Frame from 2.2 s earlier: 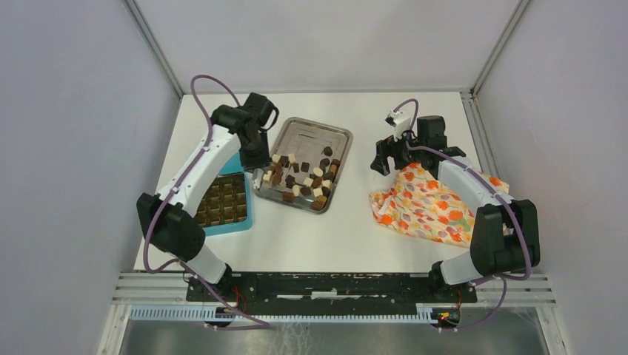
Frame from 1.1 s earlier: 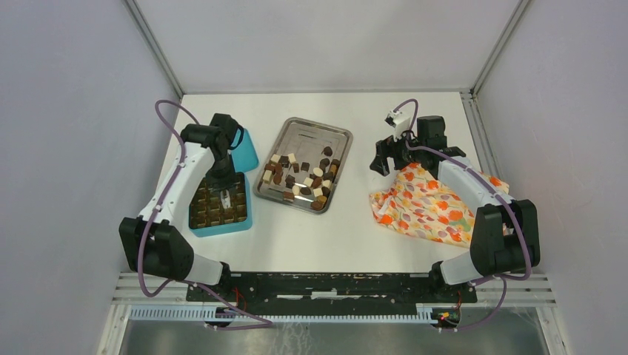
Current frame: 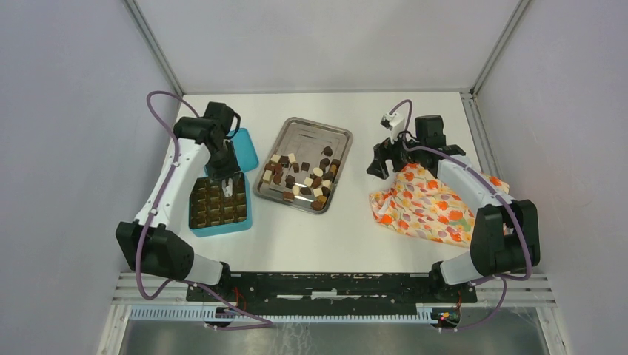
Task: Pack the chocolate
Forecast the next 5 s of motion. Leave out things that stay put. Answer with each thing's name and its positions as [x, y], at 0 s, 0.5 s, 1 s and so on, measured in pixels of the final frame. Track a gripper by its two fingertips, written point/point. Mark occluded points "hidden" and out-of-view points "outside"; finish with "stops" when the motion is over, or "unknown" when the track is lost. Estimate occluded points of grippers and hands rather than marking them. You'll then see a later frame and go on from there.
robot's left gripper: [224, 185]/[234, 183] [223, 167]/[233, 164] [217, 162]/[226, 158] [213, 162]/[223, 158] [224, 176]/[233, 172] [261, 179]/[269, 176] [279, 188]/[289, 188] [283, 183]/[293, 184] [280, 185]/[291, 186] [280, 189]/[292, 191] [280, 192]/[292, 194]
robot's right gripper: [367, 170]/[382, 157] [334, 188]/[339, 162] [289, 217]/[288, 195] [253, 205]/[264, 192] [271, 193]/[278, 177] [348, 162]/[357, 145] [366, 173]/[377, 157] stops

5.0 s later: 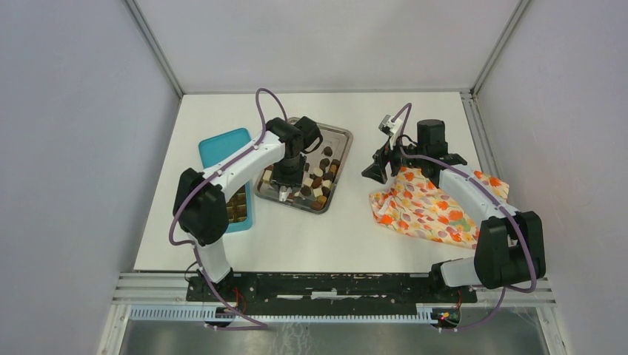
robot's left gripper: [280, 192]/[292, 194] [281, 192]/[291, 194] [266, 184]/[276, 184] [218, 196]/[228, 193] [208, 194]/[218, 191] [210, 200]/[220, 197] [210, 200]/[220, 197] [209, 200]/[221, 197] [228, 181]/[237, 177] [272, 189]/[280, 188] [265, 195]/[273, 194]

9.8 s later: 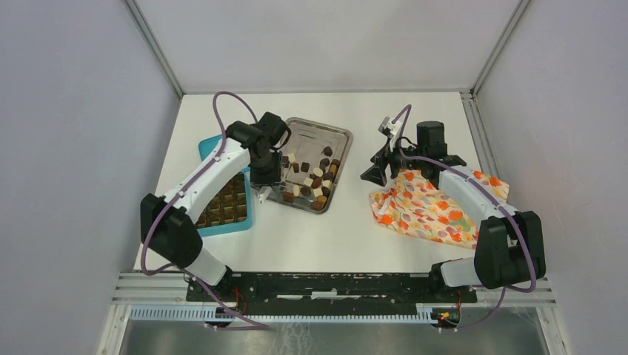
robot's left gripper: [266, 192]/[276, 192] [243, 193]/[253, 192] [205, 201]/[215, 197] [201, 198]/[211, 195] [202, 203]/[212, 200] [201, 204]/[213, 200] [211, 190]/[220, 187] [268, 184]/[275, 181] [285, 185]/[293, 185] [286, 181]/[296, 181] [288, 181]/[297, 181]

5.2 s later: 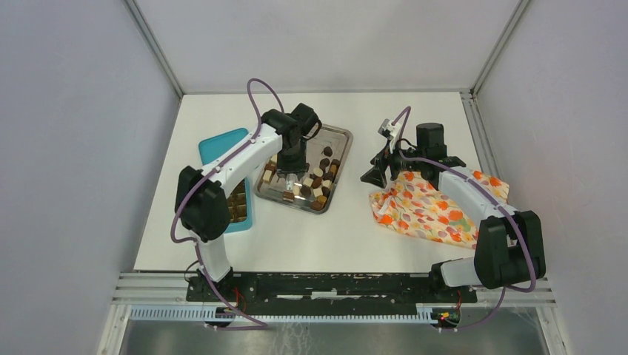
robot's left gripper: [289, 179]/[298, 179] [289, 180]/[298, 180] [290, 181]/[299, 181] [290, 181]/[298, 182] [289, 180]/[297, 180] [277, 183]/[286, 183] [241, 204]/[251, 202] [233, 211]/[242, 209] [235, 210]/[244, 208] [235, 210]/[245, 208] [245, 199]/[254, 196]

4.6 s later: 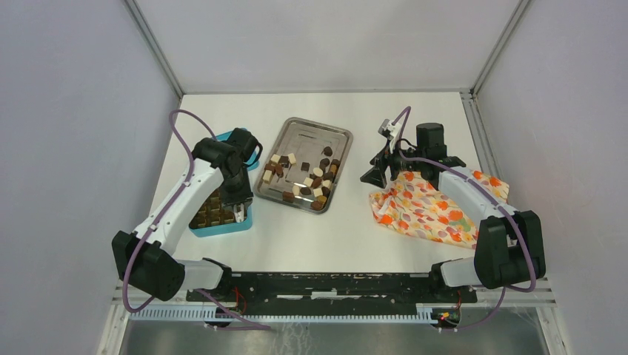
robot's left gripper: [235, 210]/[245, 208] [253, 196]/[261, 194] [276, 193]/[283, 192] [274, 193]/[282, 192] [272, 191]/[283, 189] [273, 189]/[284, 188] [274, 188]/[285, 187] [274, 184]/[284, 183] [275, 181]/[284, 180] [251, 191]/[260, 190] [223, 208]/[233, 206]

